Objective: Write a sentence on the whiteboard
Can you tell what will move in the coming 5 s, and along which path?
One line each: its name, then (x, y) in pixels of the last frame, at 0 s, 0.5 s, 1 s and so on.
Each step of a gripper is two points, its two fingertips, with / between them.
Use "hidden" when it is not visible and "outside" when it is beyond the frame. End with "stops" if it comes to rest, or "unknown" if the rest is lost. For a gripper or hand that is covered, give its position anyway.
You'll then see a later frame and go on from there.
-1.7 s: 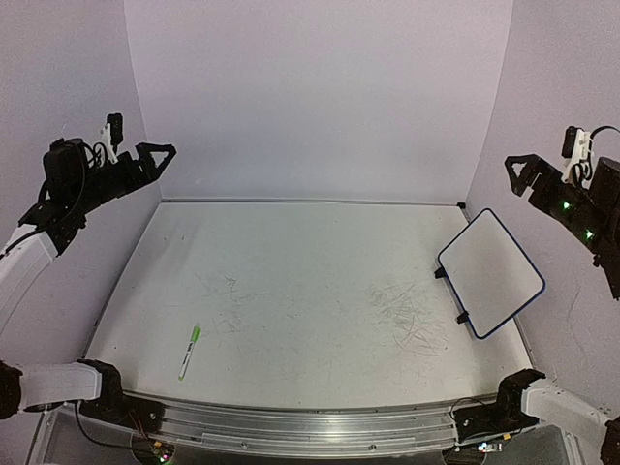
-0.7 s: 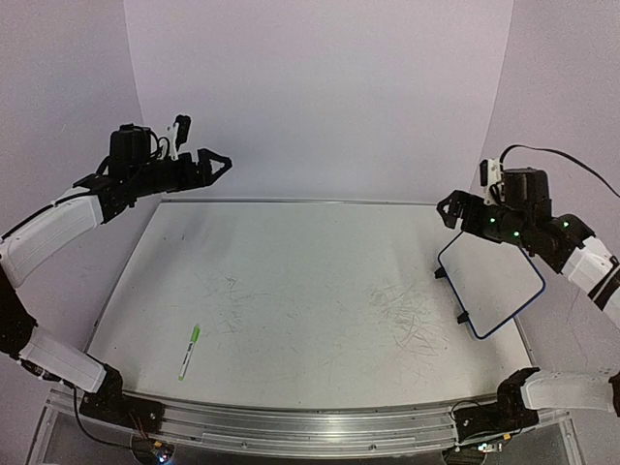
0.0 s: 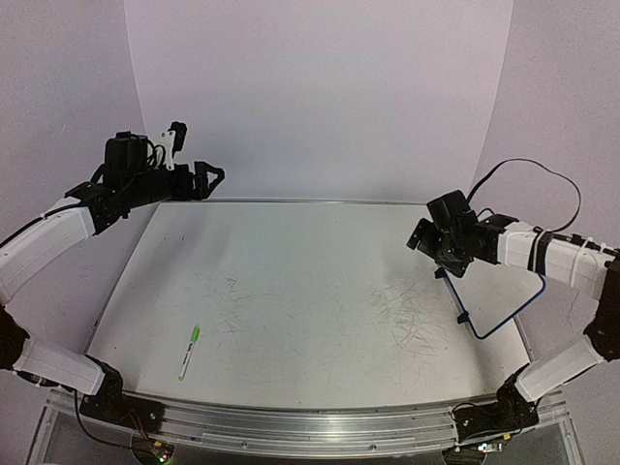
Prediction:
blue-framed whiteboard: (489, 273) (489, 273) (489, 273) (489, 273) (489, 273) (489, 273) (489, 273) (491, 270) (449, 261) (385, 264) (343, 275)
robot's left gripper: (193, 176)/(223, 175) (192, 177)/(222, 177) (191, 176)/(221, 175) (191, 176)/(222, 175) (192, 176)/(222, 176) (194, 178)/(224, 177) (194, 178)/(224, 177) (194, 178)/(224, 177) (193, 179)/(224, 179) (193, 188)/(225, 188) (181, 242)/(213, 232)
robot's right gripper: (416, 240)/(448, 260) (426, 253)/(444, 278) (433, 270)/(445, 290) (438, 272)/(444, 282) (433, 274)/(437, 279) (428, 270)/(443, 285) (436, 268)/(443, 276) (437, 273)/(440, 276) (408, 286)/(411, 288) (344, 323)/(348, 322) (318, 344)/(329, 339)

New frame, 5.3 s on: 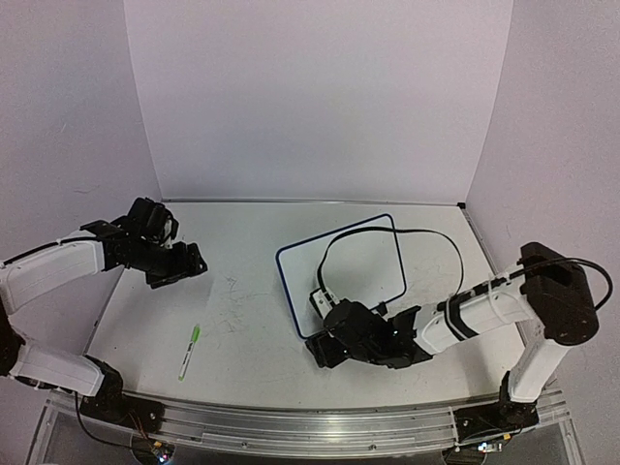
white marker: (188, 357) (188, 357) (192, 357) (201, 339) (243, 265) (277, 265) (288, 262) (309, 265) (320, 274) stops
green marker cap: (196, 333) (196, 333) (197, 334) (205, 314) (240, 232) (272, 228) (282, 228) (295, 235) (298, 247) (299, 250) (298, 252)
robot's left gripper: (177, 278)/(206, 269) (183, 339)/(208, 338) (193, 332)/(201, 332) (201, 315)/(205, 315) (234, 219)/(236, 218) (271, 221)/(272, 220) (276, 215)/(277, 214) (267, 222)/(286, 216) (296, 256)/(310, 254) (305, 258)/(315, 255) (310, 260)/(313, 259)
robot's right gripper: (308, 343)/(332, 330) (324, 328)/(354, 312) (344, 306)/(375, 295) (332, 281)/(369, 272) (271, 284)/(304, 275) (264, 245)/(281, 250) (274, 256)/(278, 257) (298, 266)/(300, 266) (313, 277)/(315, 275) (316, 282)/(317, 281) (315, 284)/(325, 273)

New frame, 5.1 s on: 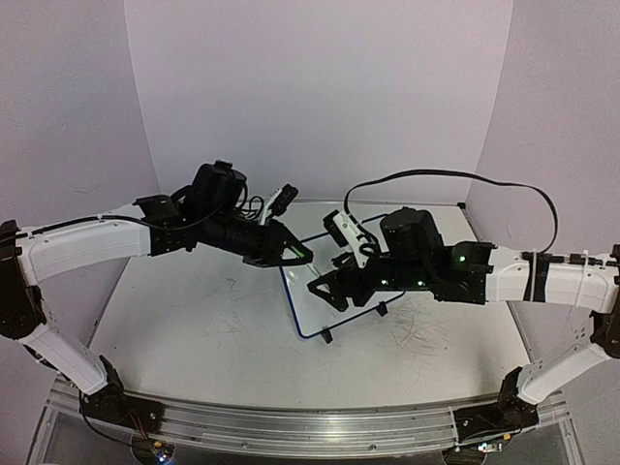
white marker: (322, 278) (325, 238) (330, 217) (335, 204) (336, 201) (336, 199) (336, 199) (336, 199) (339, 207) (387, 223) (401, 225)
green marker cap: (297, 252) (296, 216) (296, 197) (298, 186) (298, 184) (298, 181) (298, 181) (298, 181) (292, 186) (227, 176) hidden
robot's left gripper: (308, 259)/(311, 258) (305, 228)/(308, 227) (309, 193)/(311, 191) (311, 189)/(312, 187) (312, 187)/(312, 185) (312, 185)/(312, 183) (312, 185)/(313, 183) (312, 185)/(313, 183) (307, 193)/(307, 191) (238, 178)/(240, 176) (205, 279)/(210, 279)
robot's right gripper: (310, 286)/(334, 264) (341, 230)/(368, 222) (338, 208)/(355, 212) (346, 194)/(360, 199) (328, 208)/(333, 209) (330, 196)/(330, 198) (325, 201)/(325, 201) (327, 195)/(327, 196) (329, 209)/(329, 209) (383, 223)/(384, 223) (398, 224)/(399, 224)

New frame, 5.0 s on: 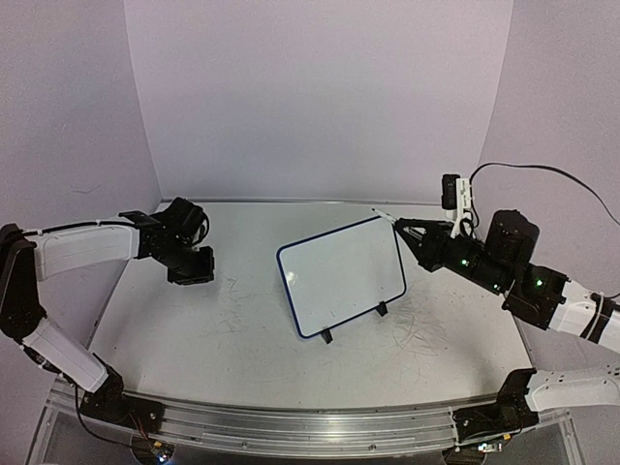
white marker: (401, 225) (405, 222) (404, 225) (404, 225) (400, 232) (399, 240) (394, 237) (386, 233) (372, 230) (369, 226) (369, 225)
robot's left gripper: (206, 279)/(211, 278) (207, 295)/(212, 296) (208, 302)/(215, 303) (203, 298)/(220, 299) (196, 287)/(224, 287) (240, 294)/(262, 291) (269, 302)/(288, 299) (281, 296)/(298, 295) (270, 284)/(279, 282) (267, 285)/(278, 284) (280, 288)/(284, 288)
robot's right gripper: (397, 224)/(399, 224) (401, 222)/(402, 222) (402, 226)/(404, 226) (402, 225)/(403, 225) (399, 231)/(400, 230) (396, 239)/(398, 239) (391, 238)/(393, 238) (386, 231)/(388, 230) (364, 229)/(366, 229) (363, 225)/(365, 225) (368, 221)/(370, 221)

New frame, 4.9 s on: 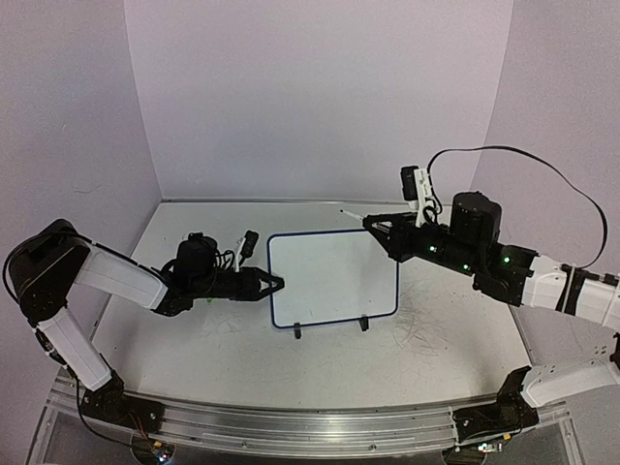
white marker: (370, 223) (366, 236) (365, 240) (338, 254) (330, 261) (326, 262) (327, 260) (330, 255) (330, 254) (328, 260) (323, 267)
robot's left gripper: (277, 285)/(283, 284) (285, 292)/(288, 292) (265, 286)/(281, 279) (259, 276)/(271, 267) (264, 275)/(271, 270) (268, 276)/(272, 274) (247, 269)/(257, 265) (268, 267)/(276, 265) (275, 269)/(278, 269) stops
robot's right gripper: (366, 221)/(368, 221) (362, 235)/(363, 234) (362, 238)/(363, 237) (338, 251)/(340, 250) (325, 264)/(327, 263) (322, 262)/(324, 260) (322, 261)/(324, 260) (323, 259)/(325, 258) (325, 254)/(327, 253) (323, 257)/(325, 256) (320, 267)/(322, 265)

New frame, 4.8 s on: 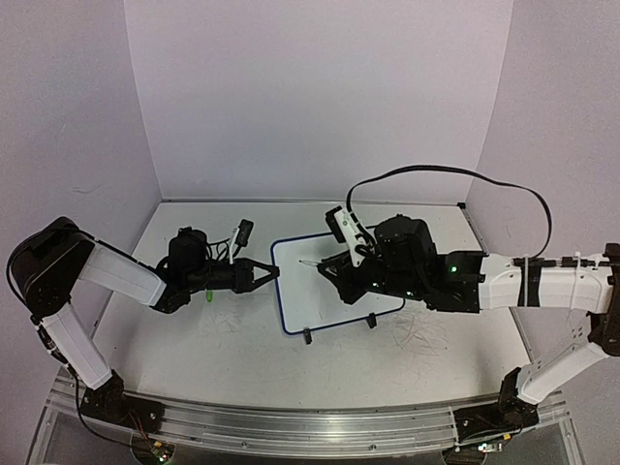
white marker: (325, 266) (319, 267) (312, 268) (307, 268) (304, 267) (302, 266) (302, 266) (302, 266) (302, 271) (303, 279) (306, 272)
robot's right gripper: (320, 267)/(323, 266) (312, 269)/(314, 267) (307, 269)/(309, 268) (300, 269)/(302, 268) (297, 265)/(299, 263) (298, 265)/(300, 264) (297, 266)/(300, 264) (297, 266)/(300, 264) (298, 270)/(300, 268) (298, 281)/(300, 279) (304, 272)/(306, 270)

